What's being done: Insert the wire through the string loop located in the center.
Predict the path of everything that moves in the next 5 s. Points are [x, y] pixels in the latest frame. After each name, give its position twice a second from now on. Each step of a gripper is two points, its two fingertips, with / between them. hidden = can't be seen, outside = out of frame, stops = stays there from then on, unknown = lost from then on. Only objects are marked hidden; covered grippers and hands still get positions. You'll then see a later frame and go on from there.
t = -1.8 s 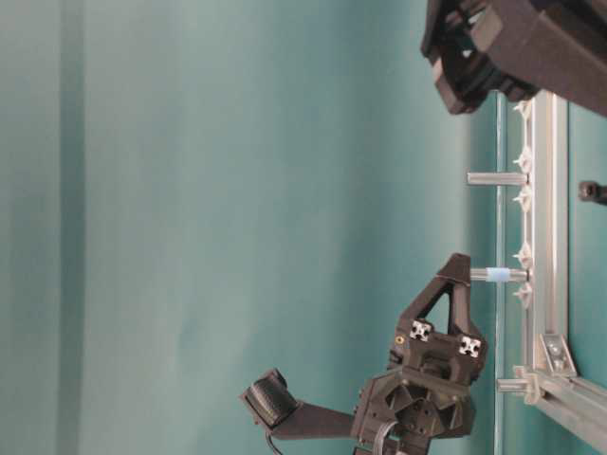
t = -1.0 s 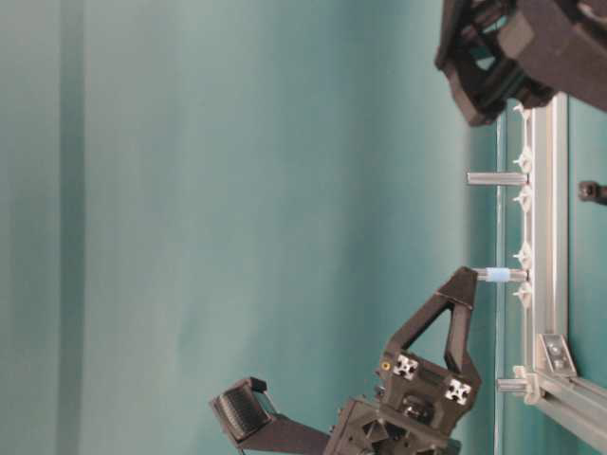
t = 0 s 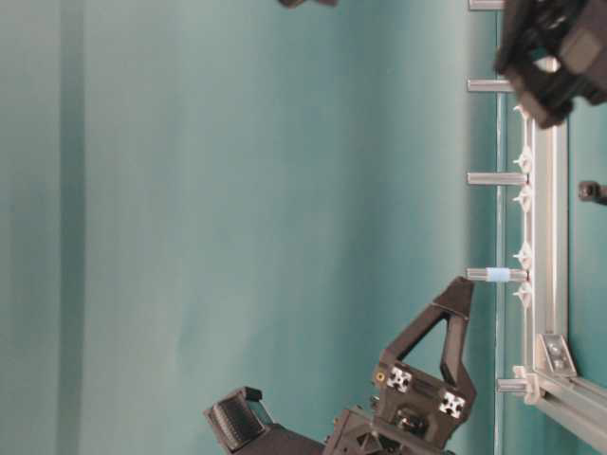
left gripper: [467, 279]/[464, 280] [472, 281]/[469, 282] [477, 283]/[474, 283] [481, 283]/[477, 283] stops

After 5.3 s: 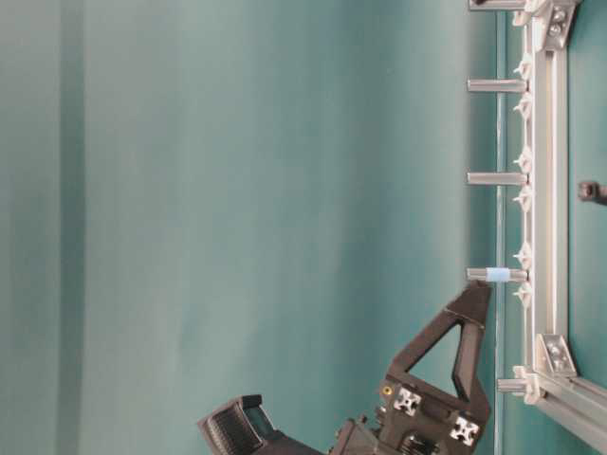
left gripper: [485, 282]/[481, 282] [485, 282]/[481, 282] [487, 281]/[483, 281] [489, 281]/[485, 281] [490, 281]/[486, 281] [490, 281]/[487, 281] [490, 281]/[486, 281] [489, 281]/[485, 281] [491, 281]/[487, 281] [539, 295]/[532, 293] [580, 309]/[568, 302]

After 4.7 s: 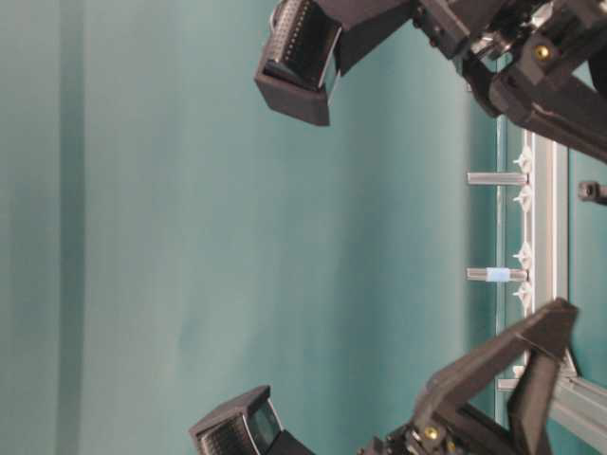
left gripper: [572, 305]/[562, 301] [586, 311]/[572, 302] [600, 317]/[581, 303] [605, 320]/[583, 296] outside outside outside outside outside outside outside

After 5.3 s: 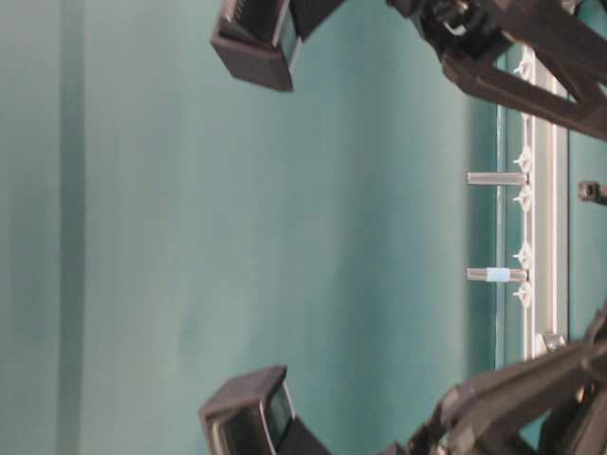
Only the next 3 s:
black zip tie loop: [593, 192] [594, 194] [598, 197] [599, 203] [602, 202] [603, 201] [598, 198]
right gripper: outside [597, 83]/[605, 28] [587, 52]/[605, 5] stops

